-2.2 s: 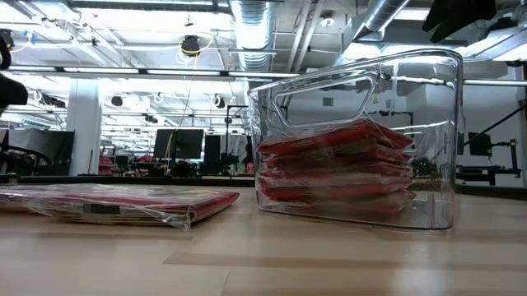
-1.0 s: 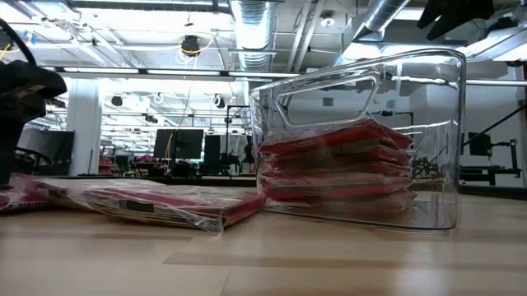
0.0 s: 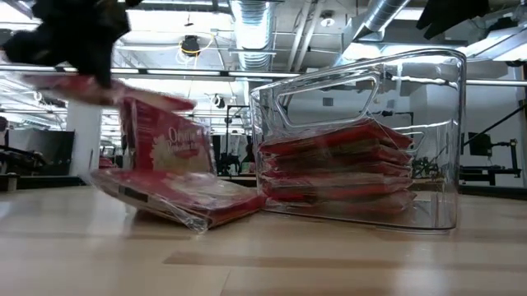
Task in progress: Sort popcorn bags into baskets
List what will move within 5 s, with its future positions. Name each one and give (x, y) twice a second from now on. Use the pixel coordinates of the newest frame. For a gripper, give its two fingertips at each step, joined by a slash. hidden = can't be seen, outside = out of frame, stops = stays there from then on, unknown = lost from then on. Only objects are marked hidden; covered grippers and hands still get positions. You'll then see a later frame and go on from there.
red popcorn bag: (107, 92) (193, 48) (268, 31) (315, 51) (315, 81) (303, 83) (295, 87) (315, 98) (335, 109) stops
red popcorn bag: (167, 150) (102, 195) stops
red popcorn bag: (178, 199) (166, 206) stops
robot's left gripper: (110, 89)/(110, 89) (188, 49)/(188, 49) (273, 22)/(272, 22) (326, 31)/(325, 32) (344, 35)/(344, 36) (325, 47)/(325, 47) (323, 44)/(313, 53) (361, 14)/(345, 27) (219, 79)/(216, 73) (200, 130)/(195, 128) (186, 164)/(176, 153)
robot's right gripper: (416, 29)/(425, 39) (416, 30)/(423, 38) (415, 39)/(422, 41) (415, 44)/(424, 45) stops

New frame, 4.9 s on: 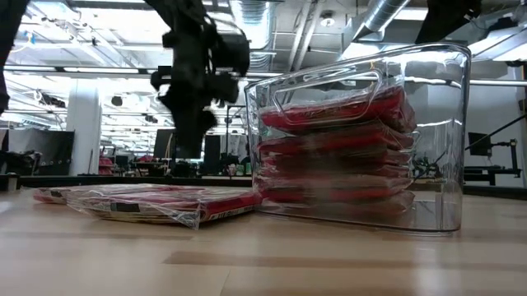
red popcorn bag: (336, 110) (336, 110) (336, 110) (336, 110) (337, 110) (338, 110) (338, 110) (338, 110) (338, 110) (344, 110) (352, 110)
red popcorn bag: (100, 195) (100, 195) (100, 195) (108, 194) (148, 182) (161, 171) (203, 124) (245, 64) (290, 46) (304, 62) (299, 76)
robot's left gripper: (198, 156)/(186, 147) (126, 179)/(134, 173) (114, 197)/(141, 183) (137, 201)/(162, 183) (160, 215)/(164, 212) (191, 160)/(191, 160) (214, 85)/(214, 85) (242, 18)/(242, 18) outside (314, 9)/(314, 9) (327, 18)/(327, 18)

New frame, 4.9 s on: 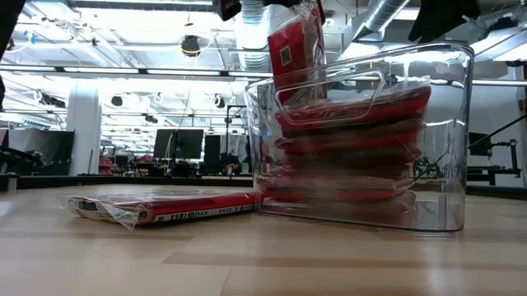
red popcorn bag: (299, 76) (299, 76) (298, 76) (293, 75) (296, 64) (341, 42) (337, 47) (345, 48) (366, 62) (363, 79) (358, 89)
red popcorn bag: (165, 207) (165, 207) (165, 207) (164, 207) (160, 207) (153, 206) stops
clear plastic basket: (362, 140) (362, 140) (362, 140) (361, 140) (353, 139) (339, 140) stops
robot's left gripper: (325, 21)/(325, 21) outside outside outside outside outside outside outside outside outside (228, 13)/outside
robot's right gripper: (408, 42)/(420, 47) (380, 11)/(373, 25) (346, 61)/(318, 69) (322, 92)/(301, 94) (317, 70)/(315, 70) (366, 42)/(365, 41) (362, 60)/(361, 58) (377, 61)/(373, 57) (404, 73)/(393, 67) (421, 68)/(383, 53) (428, 13)/(394, 11)

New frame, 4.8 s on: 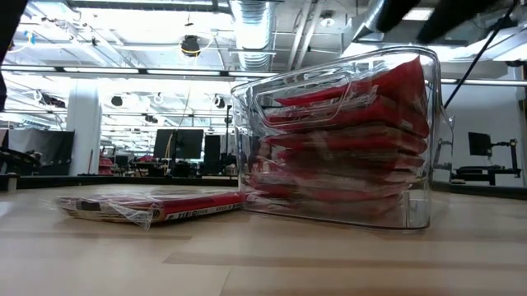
red popcorn bag: (153, 206) (153, 206) (155, 203) (158, 198) (173, 195) (182, 193) (177, 192) (177, 192) (201, 192) (218, 192) (211, 175)
robot's left gripper: outside (193, 65)/(200, 51) (136, 148)/(156, 132) (112, 216)/(119, 215) (118, 182)/(119, 185) (149, 173)/(149, 173) (151, 123)/(162, 120) (127, 183)/(142, 178) (130, 201)/(142, 195) (152, 211)/(152, 211) (179, 128)/(179, 128)
robot's right gripper: (416, 44)/(378, 33) outside outside outside outside (356, 1)/(356, 2) (328, 11)/(322, 16) outside/(273, 9) (273, 27)/(268, 41) (275, 28)/(271, 42) (288, 24)/(286, 37)

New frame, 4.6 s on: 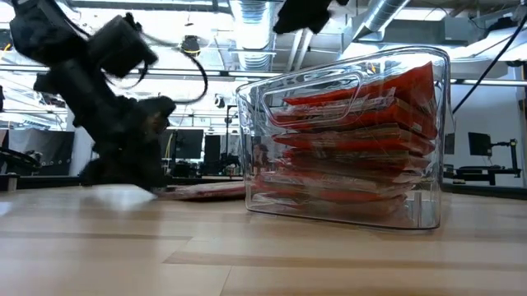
red popcorn bag: (221, 192) (209, 171) (197, 150) (189, 137) (189, 138) (185, 138) (187, 132) (207, 79) (237, 10) (259, 1) hidden
robot's left gripper: (157, 201)/(157, 200) (177, 117)/(177, 117) (188, 83)/(188, 83) (186, 83)/(186, 83) (186, 85)/(186, 85) (188, 83)/(188, 83) (198, 75)/(198, 75) (185, 23)/(193, 7) (177, 22)/(192, 0) outside outside
robot's right gripper: (279, 22)/(275, 36) (289, 26)/(286, 42) (265, 49)/(260, 61) (235, 82)/(230, 91) (216, 117)/(214, 123) (215, 118)/(212, 122) (211, 118)/(211, 119) (230, 84)/(230, 84) (255, 4)/(255, 4) outside outside

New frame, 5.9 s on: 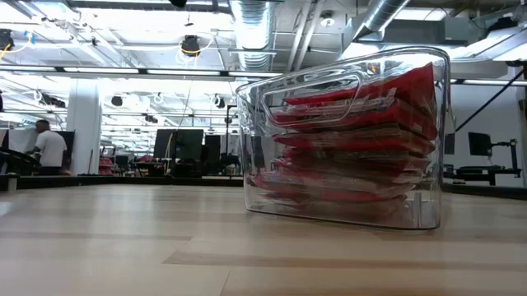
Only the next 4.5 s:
red popcorn bag: hidden (327, 8) (320, 22) (318, 34) (321, 46) (324, 58) (333, 55) (343, 64) (352, 74) (352, 74)
robot's left gripper: outside outside (309, 12)/(309, 11) (326, 37)/(327, 36) (325, 55)/(331, 42) (328, 60)/(337, 41) (334, 53)/(349, 20) (329, 52)/(345, 16) (314, 1)/outside outside

